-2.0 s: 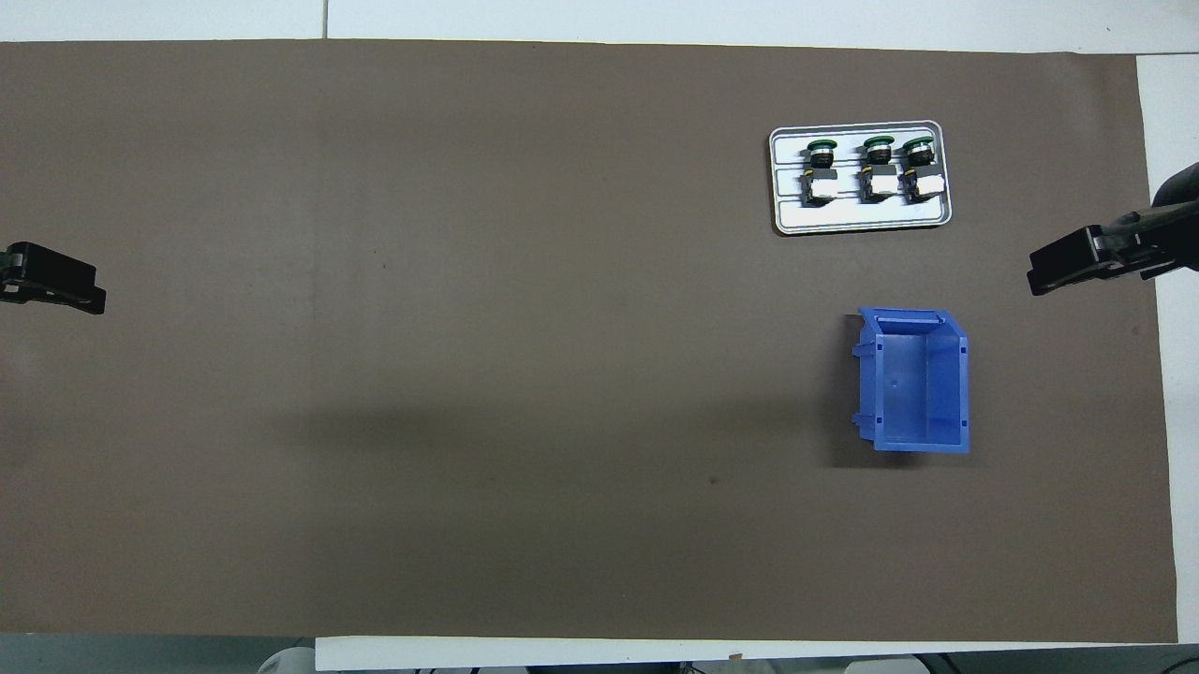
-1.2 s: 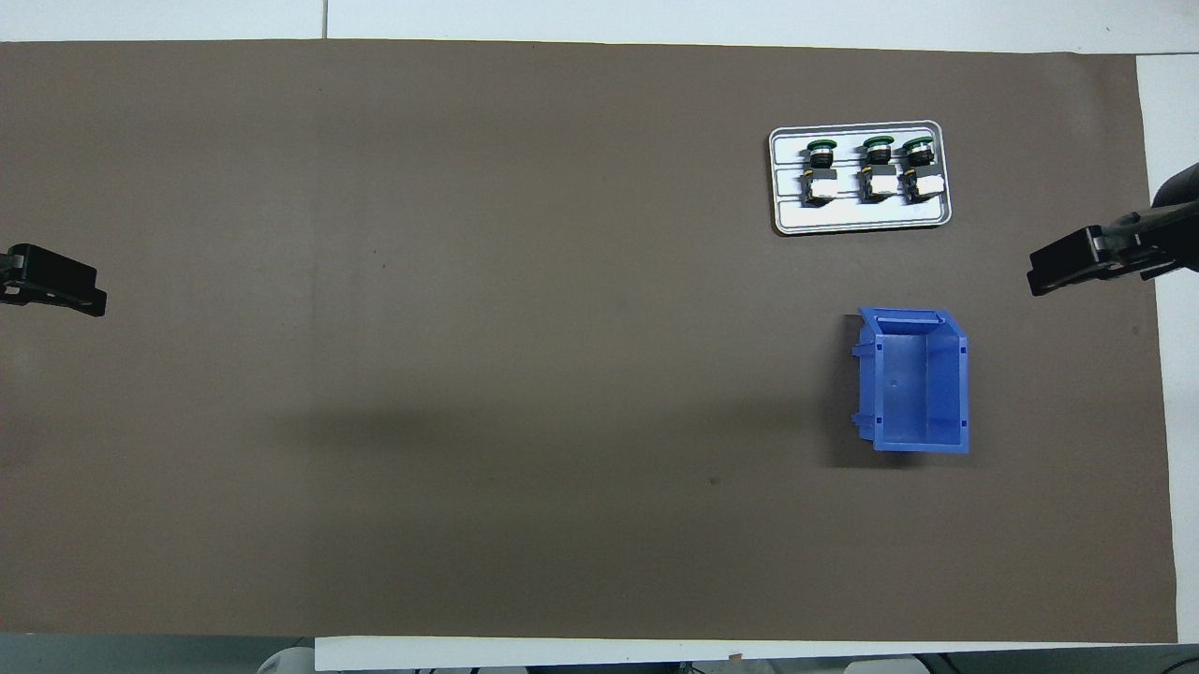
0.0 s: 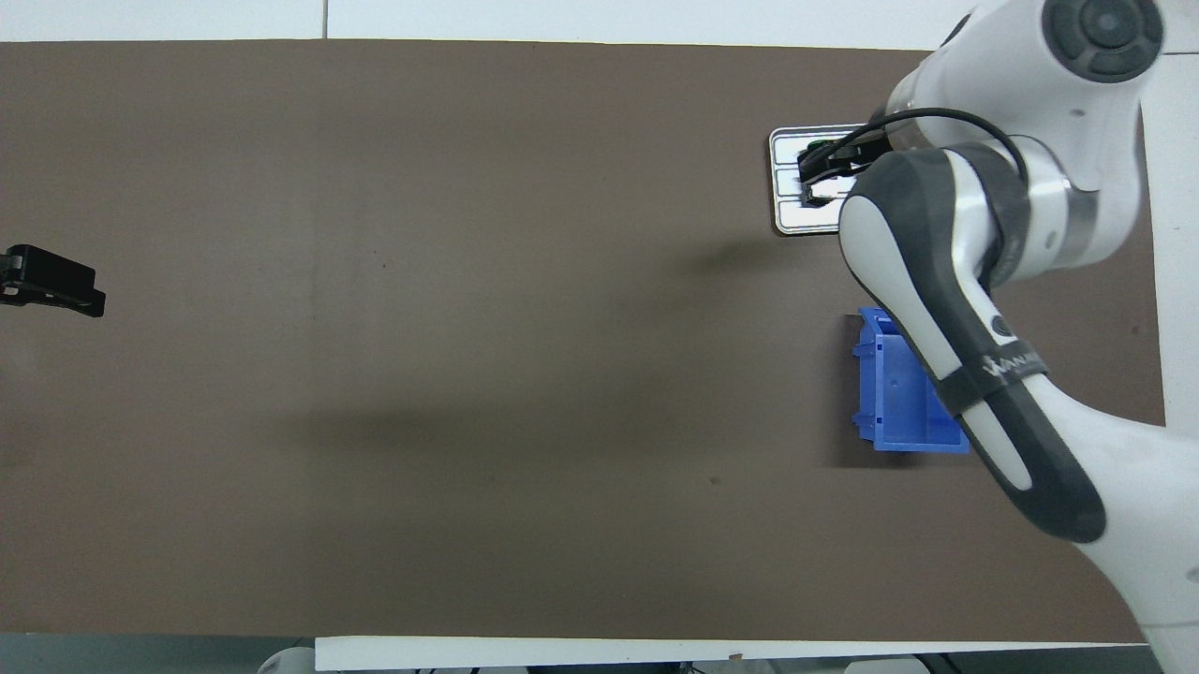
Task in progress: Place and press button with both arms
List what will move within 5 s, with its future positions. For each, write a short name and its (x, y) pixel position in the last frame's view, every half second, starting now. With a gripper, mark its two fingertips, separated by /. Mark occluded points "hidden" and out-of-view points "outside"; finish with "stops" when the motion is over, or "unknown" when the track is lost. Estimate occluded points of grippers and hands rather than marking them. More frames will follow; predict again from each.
robot's right gripper: (892, 163)/(815, 177) (856, 159)/(790, 170) (855, 166)/(793, 176) (846, 177)/(791, 185) (830, 186)/(803, 190) (835, 179)/(806, 183) (711, 234)/(680, 230) (601, 323)/(573, 309) (594, 326)/(585, 297) (599, 339)/(594, 311) (598, 348)/(588, 295)

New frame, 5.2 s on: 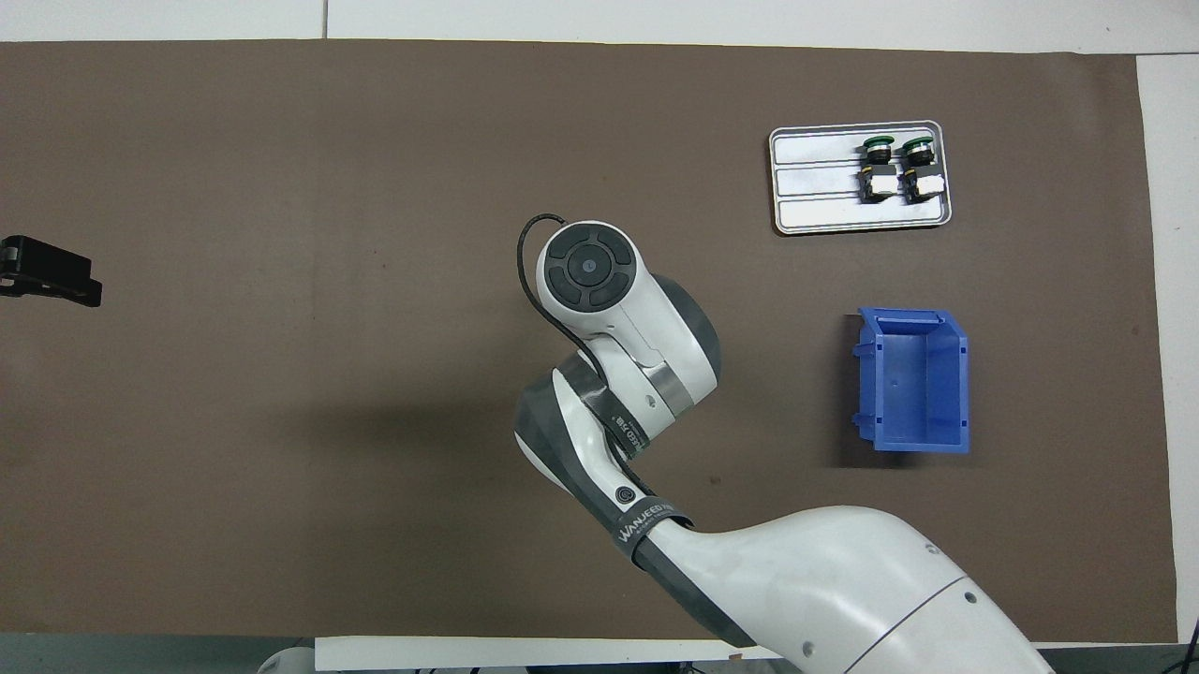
robot's left gripper: (85, 294)/outside (95, 283)/outside (190, 277)/(97, 326) (326, 278)/(259, 341) (446, 269)/(409, 339) (545, 272)/(528, 342) (599, 279)/(591, 346) (610, 284)/(606, 348) (611, 286)/(610, 346) (614, 296)/(613, 335) (615, 304)/(614, 326)
robot's right gripper: (595, 347)/(585, 287) (695, 294)/(665, 220) (924, 279)/(850, 225) (1125, 289)/(1027, 267) (1127, 303)/(1026, 292) stops

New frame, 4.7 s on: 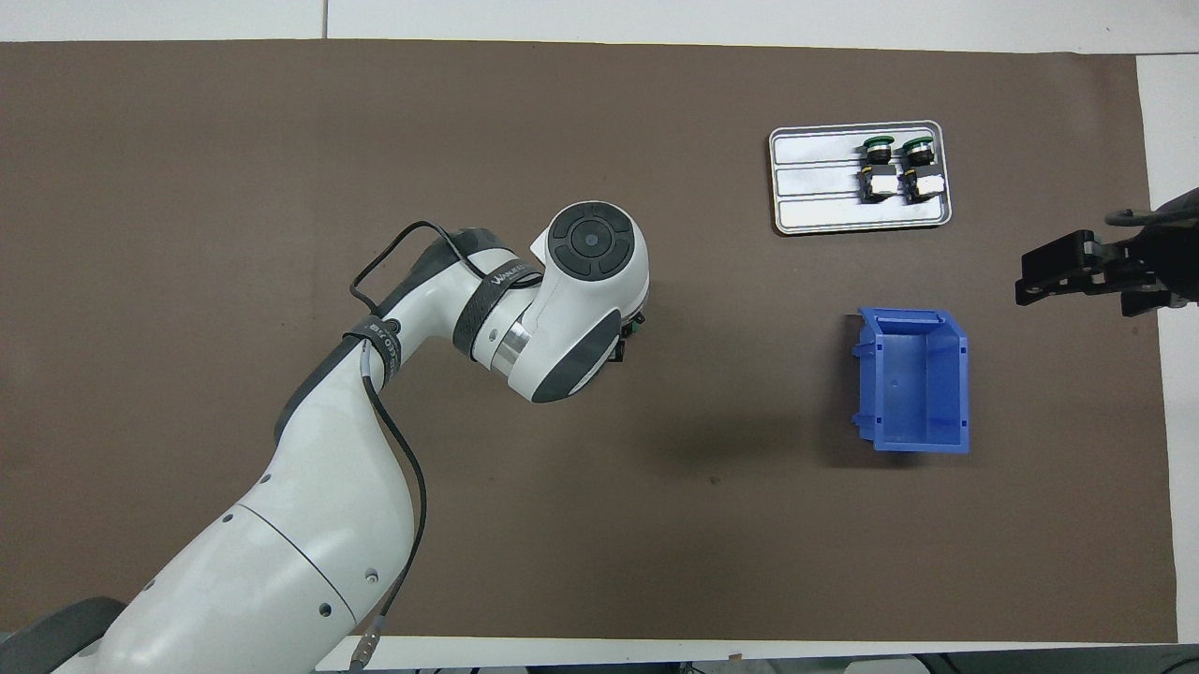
green push button: (607, 324) hidden hidden hidden (598, 300) (591, 306) (573, 310) (564, 318) (565, 330) (566, 341) (564, 347)
robot's left gripper: (615, 299)/(614, 331) (614, 299)/(614, 321) (597, 276)/(597, 300) (588, 291)/(587, 315) (599, 286)/(599, 310) (606, 297)/(606, 321) (585, 299)/(585, 324) (564, 299)/(565, 323) (569, 316)/(570, 340) (569, 324)/(571, 347) (568, 328)/(571, 352)

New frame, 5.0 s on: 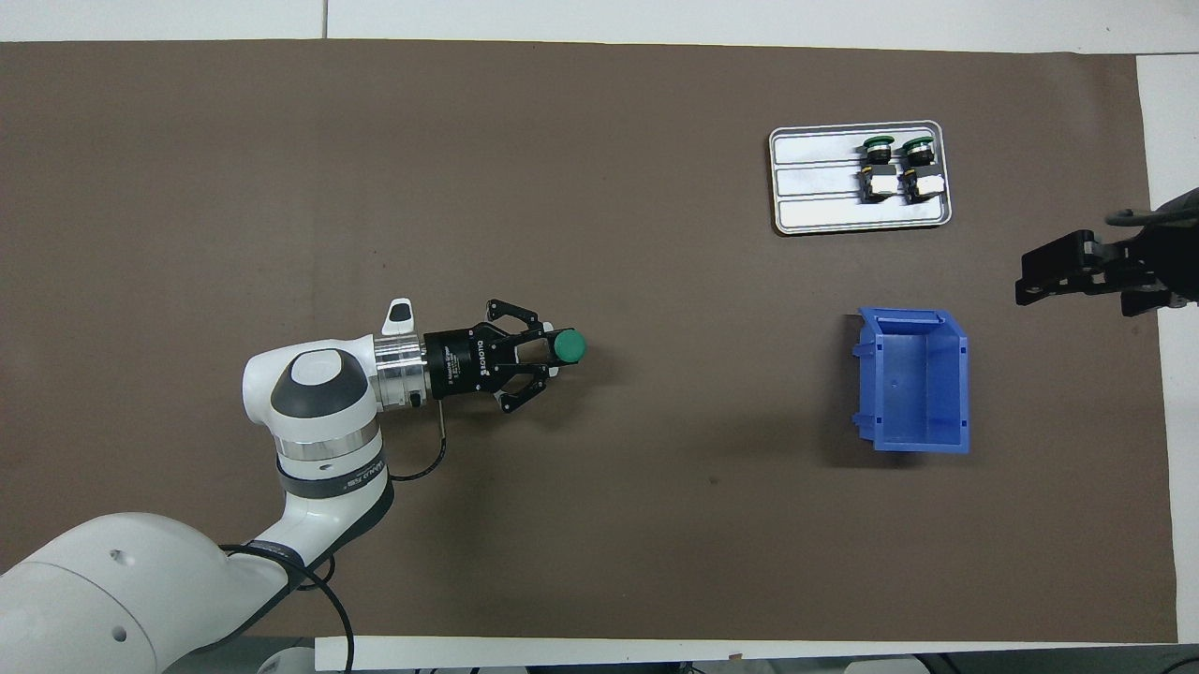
robot's left gripper: (568, 328)/(571, 352) (567, 335)/(570, 358) (566, 338)/(569, 361) (564, 334)/(568, 367) (556, 325)/(562, 370) (537, 298)/(551, 366) (521, 289)/(531, 359) (481, 288)/(475, 358) (438, 285)/(412, 346) (407, 285)/(356, 335) (424, 282)/(357, 315)

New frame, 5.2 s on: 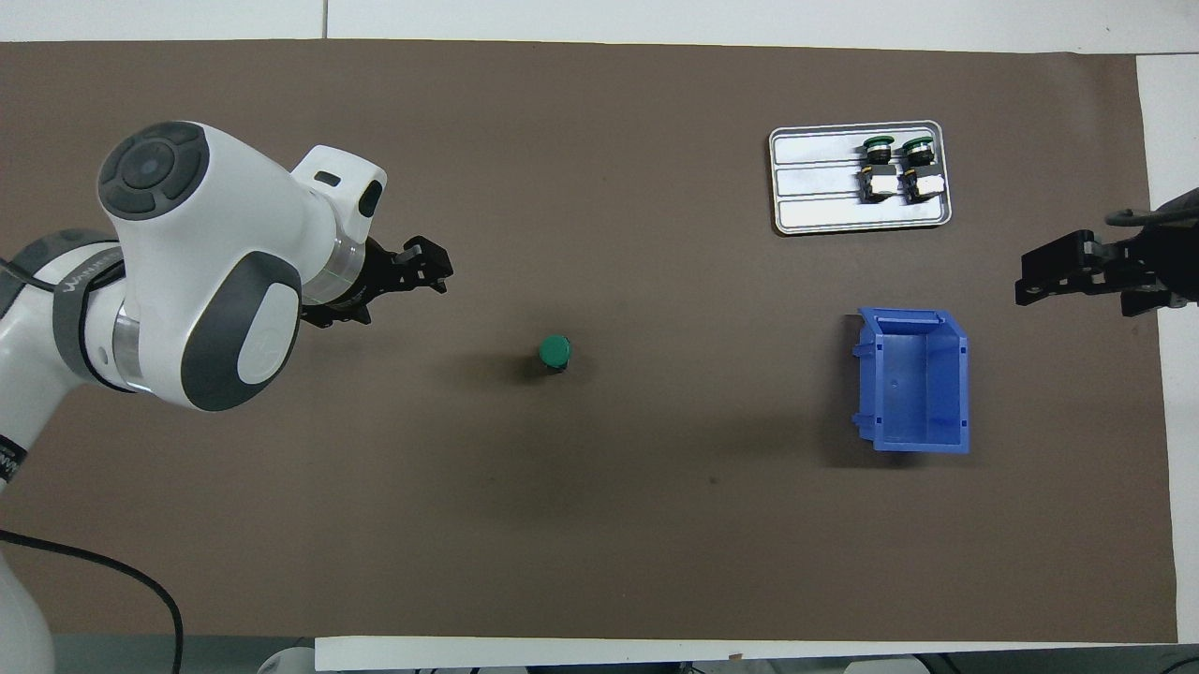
robot's left gripper: (437, 282)/(368, 311) (457, 292)/(418, 307) (512, 314)/(502, 318) (537, 323)/(537, 323) (547, 328)/(546, 328) (551, 336)/(550, 336) (549, 336)/(549, 337) (545, 331)/(543, 332) (503, 286)/(470, 301) (405, 261)/(331, 293) (248, 287)/(162, 304)
robot's right gripper: (1123, 304)/(1022, 294) (1123, 304)/(1022, 294) (1123, 304)/(1022, 294) (1123, 304)/(1022, 294) (1123, 304)/(1022, 294) (1123, 304)/(1022, 294) (1123, 304)/(1022, 294) (1123, 304)/(1022, 294) (1123, 304)/(1022, 294) (1071, 311)/(971, 314) (830, 308)/(733, 310)

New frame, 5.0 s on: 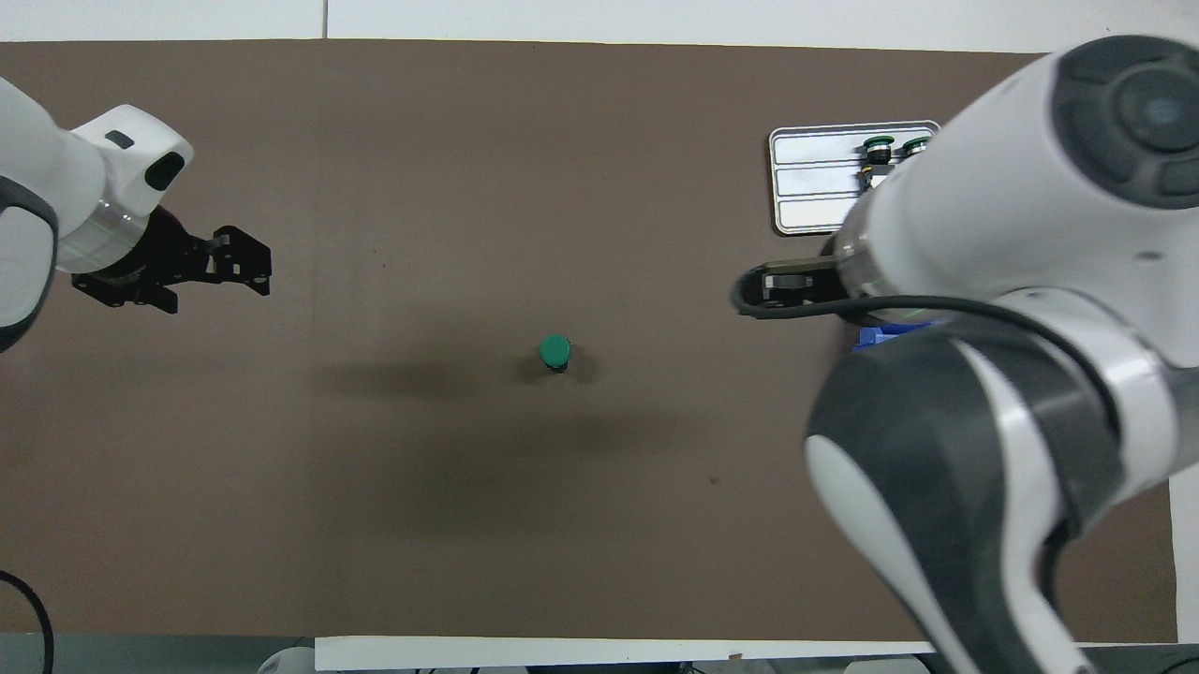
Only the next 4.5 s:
robot's left gripper: (262, 284)/(176, 301) (139, 308)/(43, 326) (90, 307)/outside (92, 312)/outside (75, 316)/outside stops
robot's right gripper: (858, 304)/(762, 308) (633, 322)/(548, 311) (556, 367)/(484, 357) (578, 346)/(510, 337) (590, 349)/(526, 343) (578, 351)/(548, 348) (614, 324)/(587, 324) (852, 305)/(823, 310) (943, 341)/(916, 345) (923, 357)/(897, 360)

